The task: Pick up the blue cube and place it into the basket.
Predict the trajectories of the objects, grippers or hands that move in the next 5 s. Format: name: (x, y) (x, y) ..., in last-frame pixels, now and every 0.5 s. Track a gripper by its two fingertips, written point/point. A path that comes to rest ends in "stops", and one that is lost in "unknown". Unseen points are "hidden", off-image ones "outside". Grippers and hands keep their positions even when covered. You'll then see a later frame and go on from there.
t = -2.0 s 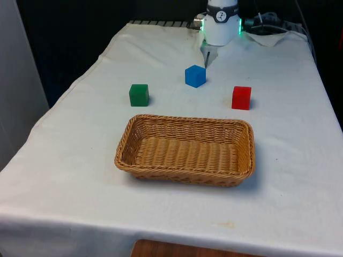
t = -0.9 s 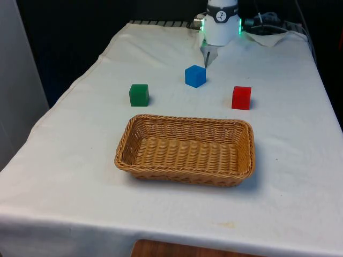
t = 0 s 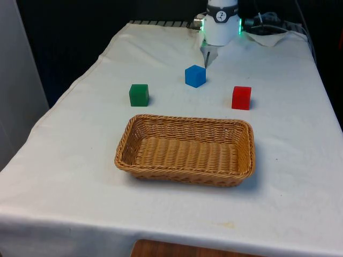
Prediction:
black two-finger gripper: outside outside (181, 1)/(209, 6) (182, 11)/(210, 17) (183, 21)/(210, 28) (185, 31)/(212, 38) (186, 41)/(213, 48) (186, 49)/(212, 57) (185, 54)/(210, 62) (182, 60)/(207, 67) (180, 65)/(205, 72)

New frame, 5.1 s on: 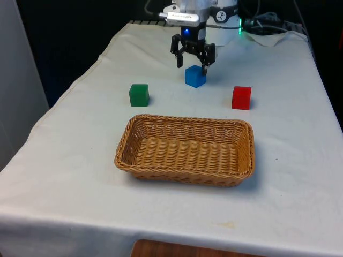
blue cube: (196, 76) (195, 76) (194, 76) (193, 73) (192, 61) (192, 46) (191, 31) (189, 23) (187, 26) (185, 28) (183, 34)
black two-finger gripper: (180, 66)/(204, 73) (181, 71)/(202, 77) (182, 76)/(199, 82) (182, 76)/(197, 81) (181, 64)/(196, 69) (180, 49)/(196, 54) (179, 35)/(197, 38) (177, 28)/(196, 30) (175, 31)/(195, 33) (173, 35)/(194, 37) (171, 41)/(192, 43)

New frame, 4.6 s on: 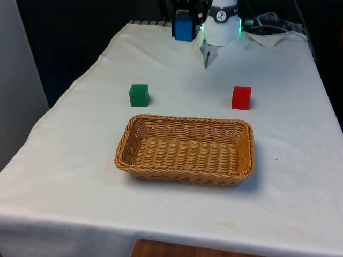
blue cube: (185, 29) (182, 36) (180, 42) (176, 52) (173, 61) (171, 74) (178, 93) (182, 120) (184, 139) (185, 150) (185, 153)
black two-finger gripper: (173, 35)/(194, 37) (170, 43)/(192, 45) (167, 50)/(190, 52) (163, 59)/(187, 62) (158, 69)/(184, 72) (156, 82)/(183, 87) (163, 102)/(191, 105) (167, 129)/(194, 133) (169, 148)/(196, 152) (168, 157)/(199, 161) (162, 155)/(205, 160)

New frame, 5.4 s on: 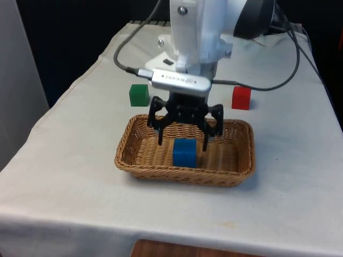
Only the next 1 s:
black two-finger gripper: (160, 144)/(204, 150) (156, 123)/(203, 128) (154, 97)/(202, 103)

